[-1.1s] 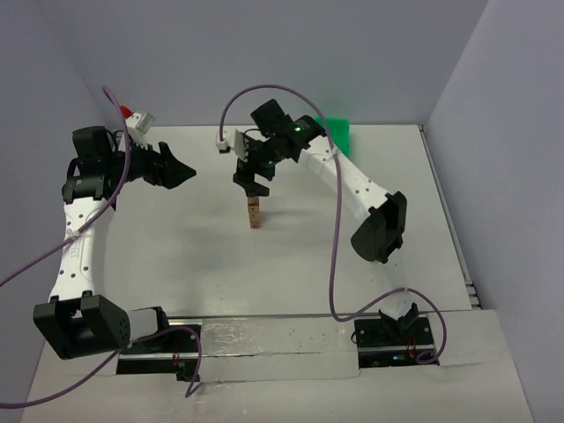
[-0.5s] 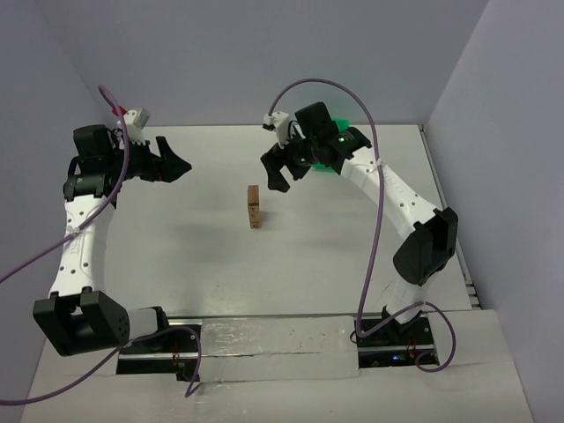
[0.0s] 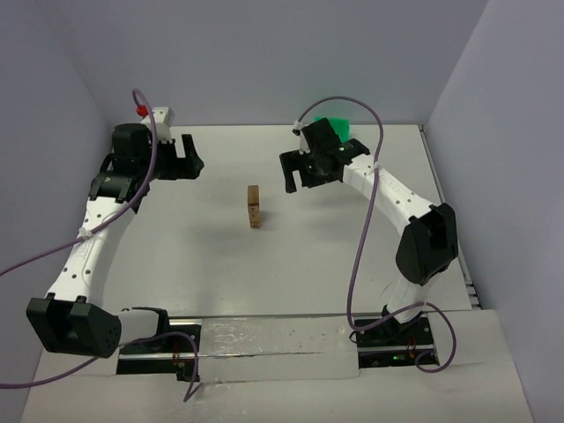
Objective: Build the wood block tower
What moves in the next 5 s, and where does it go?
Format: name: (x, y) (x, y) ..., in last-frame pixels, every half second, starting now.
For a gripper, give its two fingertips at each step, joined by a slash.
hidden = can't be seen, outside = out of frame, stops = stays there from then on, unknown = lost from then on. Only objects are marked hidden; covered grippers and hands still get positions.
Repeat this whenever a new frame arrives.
left gripper: (204, 165)/(187, 135) (208, 172)/(195, 141) stops
right gripper: (291, 192)/(308, 186) (281, 201)/(296, 194) (269, 199)/(284, 193) (266, 198)/(281, 193) (264, 200)/(280, 194) (264, 201)/(280, 195) (266, 199)/(281, 193) (265, 197)/(280, 192) (264, 195)/(279, 190) stops

